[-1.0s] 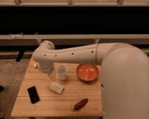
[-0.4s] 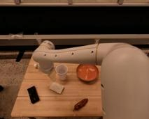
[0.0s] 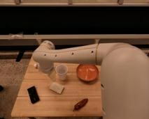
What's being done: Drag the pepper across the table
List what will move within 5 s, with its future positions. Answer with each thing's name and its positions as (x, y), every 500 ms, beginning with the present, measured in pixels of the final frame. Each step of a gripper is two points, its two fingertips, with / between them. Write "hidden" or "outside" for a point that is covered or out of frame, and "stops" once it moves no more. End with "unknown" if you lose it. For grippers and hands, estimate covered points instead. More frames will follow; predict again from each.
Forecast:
robot gripper: (54, 81)/(46, 73) (54, 81)/(46, 73) (54, 81)/(46, 73) (56, 83)/(48, 74) (61, 88)/(52, 79) (67, 94)/(58, 85) (78, 104)/(68, 92) (91, 112)/(81, 98) (96, 115)/(85, 101) (95, 112)/(85, 99) (93, 110)/(86, 100)

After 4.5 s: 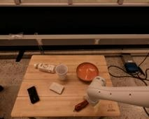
dark red pepper: (82, 105) (82, 105) (83, 105) (84, 105) (88, 103) (92, 101) (96, 99) (99, 95) (101, 94) (101, 94) (102, 94)
robot gripper: (95, 112)/(85, 99) (93, 110)/(86, 100) (91, 108)/(86, 100) (90, 105)/(87, 100) (94, 103)/(91, 98) (99, 101)/(96, 97) (103, 99)/(99, 94) (105, 96)/(102, 92) (108, 94)/(104, 89) (109, 94)/(103, 87) (110, 94)/(102, 85)

